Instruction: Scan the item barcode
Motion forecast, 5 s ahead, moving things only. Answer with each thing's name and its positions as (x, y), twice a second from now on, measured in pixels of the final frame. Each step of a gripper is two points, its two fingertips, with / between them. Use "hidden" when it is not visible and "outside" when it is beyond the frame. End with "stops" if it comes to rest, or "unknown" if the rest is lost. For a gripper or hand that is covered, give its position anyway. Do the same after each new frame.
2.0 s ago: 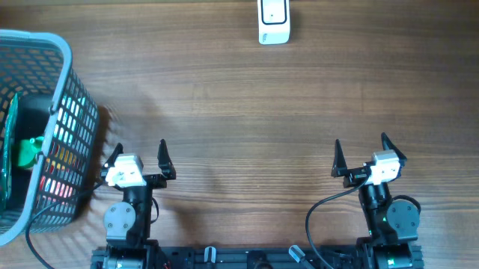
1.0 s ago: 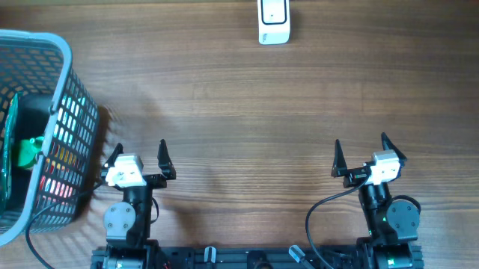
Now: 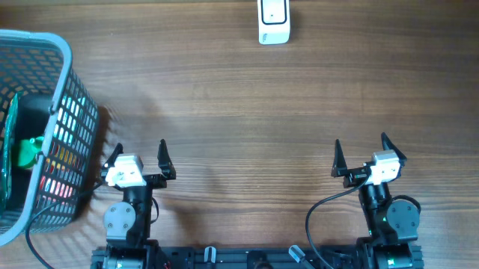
red sauce bottle with yellow label and green cap: (57, 153) (57, 153) (57, 153) (57, 153) (57, 153) (57, 154) (57, 155) (26, 138) (53, 85) (165, 73) (238, 98)
robot's left gripper: (121, 144)/(161, 141) (130, 147)/(169, 147) (148, 134)/(186, 142) (95, 86)/(138, 66) outside (18, 166)/(34, 126) (43, 178)/(59, 147) (37, 163)/(44, 146) outside (166, 70)/(186, 58) (230, 93)/(246, 99)

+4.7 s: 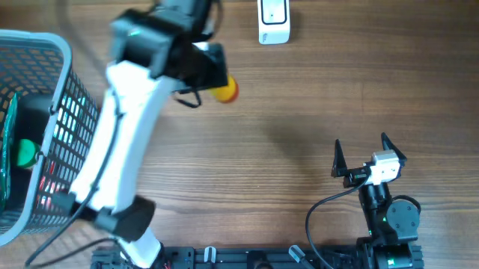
red sauce bottle with yellow label and green cap: (222, 85) (249, 107) (253, 109) (252, 106) (249, 105) (247, 101) stops
robot's left gripper: (204, 82)/(225, 80) (240, 96)/(254, 104) (246, 92)/(257, 102) (247, 89)/(257, 103) (242, 84)/(259, 113) (222, 31)/(256, 59) (29, 30)/(85, 17) outside outside/(20, 123) outside/(25, 121) (9, 131)/(10, 131)

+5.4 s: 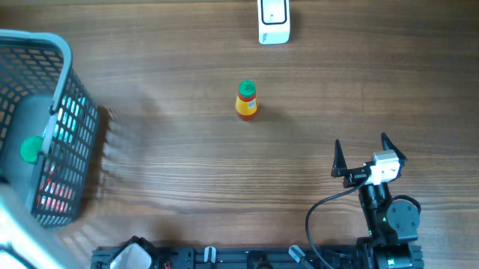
green 3M gloves packet: hidden (54, 93) (168, 105) (219, 118) (216, 123) (214, 129) (223, 130) (217, 130) (213, 129) stops
robot's left gripper: outside (11, 60)/(11, 60) (180, 81)/(180, 80) (220, 101)/(221, 101) (208, 112)/(209, 111) (205, 101)/(212, 99) (223, 81)/(230, 79) (178, 58)/(219, 44) outside (11, 165)/(26, 126) (32, 170)/(45, 135)

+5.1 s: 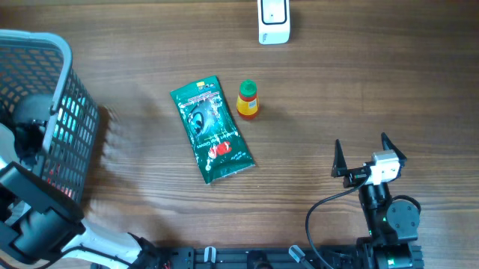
small jar with green lid: hidden hidden hidden (43, 15) (233, 29) (287, 96) (292, 118) (296, 124) stops
robot's left gripper: (37, 173)/(50, 138) (40, 169)/(50, 142) (18, 152)/(28, 128) outside/(1, 20) (233, 22)/(258, 21) (278, 101)/(301, 110) (281, 113)/(302, 122) (287, 118)/(310, 129) (285, 111)/(311, 124) (232, 20)/(279, 37) outside/(35, 19)

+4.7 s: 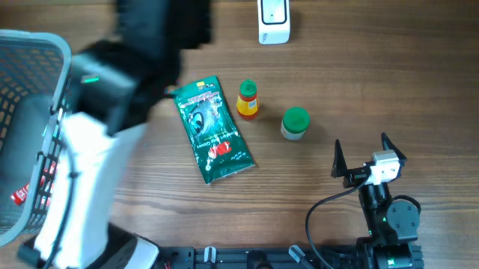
light teal wipes pack: (66, 120) (66, 120) (66, 120) (66, 120) (65, 126) (10, 97) (61, 51) (130, 82) (198, 113) (254, 140) (257, 149)
robot's left gripper: (144, 4)/(199, 5) outside (12, 149)/(24, 110) (48, 150)/(58, 119) (65, 139)/(65, 139) (6, 117)/(6, 116) (68, 76)/(68, 75) (189, 97)/(189, 97) (213, 141)/(213, 141) (244, 144)/(246, 144) (242, 153)/(254, 151)

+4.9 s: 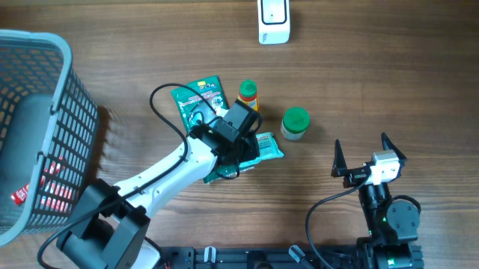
small red and white packet: (56, 196) (56, 196) hidden (56, 196) (56, 196) (56, 196) (55, 194) hidden hidden (66, 115) (66, 115)
robot's left gripper: (245, 151)/(253, 150) (216, 124)/(244, 121) (71, 100)/(100, 75) outside (4, 200)/(15, 160) (50, 212)/(64, 177) (57, 202)/(64, 181) outside (93, 46)/(114, 30) outside (17, 118)/(19, 78)

